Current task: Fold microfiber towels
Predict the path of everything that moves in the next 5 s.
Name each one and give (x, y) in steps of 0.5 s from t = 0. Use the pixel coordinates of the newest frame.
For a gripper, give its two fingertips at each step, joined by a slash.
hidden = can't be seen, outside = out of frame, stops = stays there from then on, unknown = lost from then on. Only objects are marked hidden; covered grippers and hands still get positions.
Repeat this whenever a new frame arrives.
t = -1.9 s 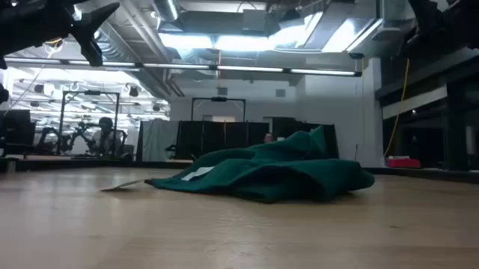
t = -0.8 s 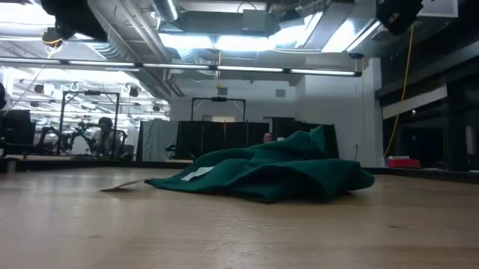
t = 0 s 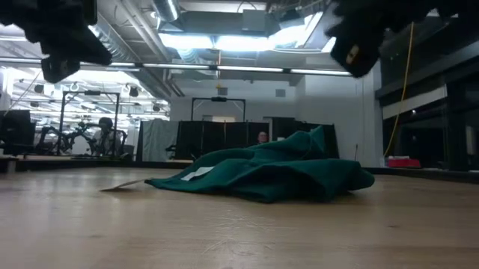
dark green towel: (273, 170) (273, 170) (273, 170) (273, 170) (273, 170) (268, 131) (288, 134) (307, 166) stops
robot's left gripper: (110, 62)/(110, 58) (105, 31)/(104, 26) (81, 1)/outside outside outside outside outside outside outside outside outside
robot's right gripper: (335, 17)/(327, 37) (299, 87)/(300, 107) (265, 81)/(273, 102) (299, 117)/(308, 128) (295, 147)/(301, 153) outside (302, 35)/(302, 35) outside/(280, 6) (298, 88)/(306, 99) (299, 125)/(307, 130) (298, 165)/(305, 166)

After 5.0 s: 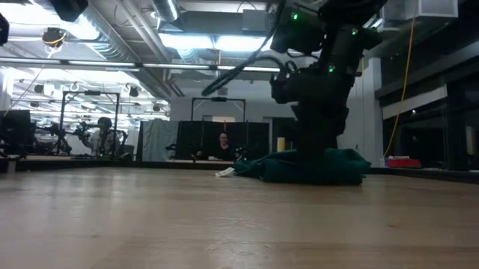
dark green towel: (307, 166) (292, 155) (198, 142) (222, 139) (262, 140) (262, 140) (262, 140) (262, 140) (243, 126) (142, 123) (150, 120)
robot's right gripper: (298, 165)/(305, 166) (271, 120)/(271, 120) outside (291, 48)/(293, 48) outside/(263, 3) outside (254, 31)/(260, 71) (242, 59)/(250, 92) (184, 1)/(185, 3) (244, 21)/(244, 22) outside

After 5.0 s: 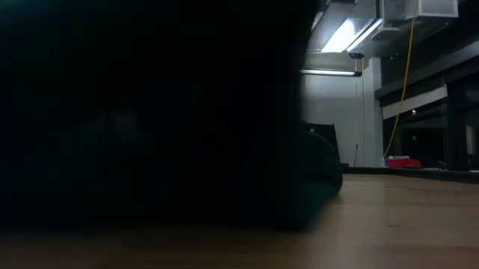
dark green towel: (150, 120) (273, 176) (273, 176) (273, 176) (273, 176) (251, 175) (161, 165) (153, 157) stops
robot's left gripper: outside outside (141, 92)/(131, 85) (180, 131)/(166, 121) (206, 161)/(199, 157) (183, 176)/(183, 176) (173, 117)/(173, 117) (152, 105)/(152, 105) (158, 104)/(158, 104) (160, 101)/(160, 101) (163, 98)/(163, 98)
robot's right gripper: outside outside outside outside outside outside outside outside (278, 43)/(293, 55) (227, 84)/(239, 99) (240, 130)/(263, 150)

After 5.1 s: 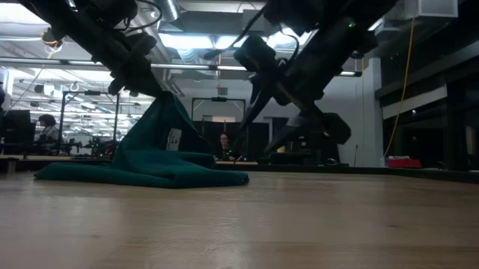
dark green towel: (153, 157) (153, 157) (153, 157) (168, 157) (181, 156) (195, 163) (200, 166) (202, 167) (202, 167) (228, 170) (270, 173)
robot's left gripper: (164, 97)/(164, 97) (163, 98)/(163, 98) (161, 100)/(161, 99) (152, 104)/(152, 104) (143, 109)/(143, 109) (126, 118)/(131, 116) (130, 108)/(132, 105) (166, 114)/(166, 112) (212, 145)/(214, 142) (272, 154)/(274, 152) (297, 142)/(298, 141)
robot's right gripper: (240, 131)/(264, 152) (232, 153)/(254, 167) (228, 172)/(248, 183) (266, 174)/(266, 174) (318, 152)/(318, 152) (313, 79)/(334, 88) (311, 21)/(325, 32) outside outside outside outside

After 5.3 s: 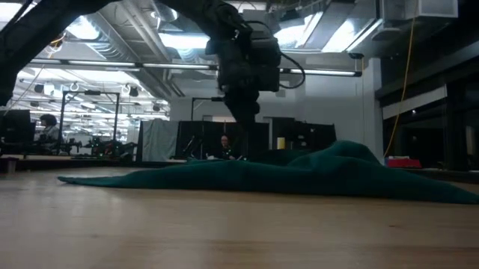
dark green towel: (296, 175) (296, 175) (296, 175) (296, 175) (296, 175) (296, 175) (296, 175) (289, 171) (256, 153) (223, 149) (196, 153)
robot's left gripper: (253, 138)/(252, 136) (232, 144)/(231, 142) (220, 163)/(220, 163) (206, 158)/(206, 158) (206, 151)/(205, 150) (199, 166)/(196, 166) (207, 172)/(206, 173) (207, 164)/(207, 164) (222, 99)/(222, 99) (104, 69)/(104, 69) (82, 67)/(82, 66)
robot's right gripper: outside outside outside outside outside outside outside outside outside outside (328, 27)/(336, 48)

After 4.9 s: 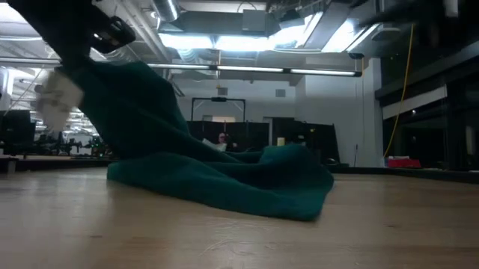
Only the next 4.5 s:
dark green towel: (196, 153) (196, 153) (196, 153) (196, 152) (196, 152) (203, 152) (220, 138) (231, 90) (238, 102) (239, 127)
robot's left gripper: (78, 68)/(77, 68) (93, 65)/(93, 65) (106, 67)/(106, 67) (112, 62)/(111, 62) (113, 62)/(113, 62) (114, 62)/(113, 62) (159, 63)/(159, 63) (103, 2)/(103, 2) outside outside
robot's right gripper: (347, 10)/(354, 28) (319, 78)/(326, 90) (295, 106)/(299, 115) (281, 143)/(283, 151) (270, 151)/(272, 157) (260, 161)/(262, 163) (284, 99)/(285, 99) outside outside outside

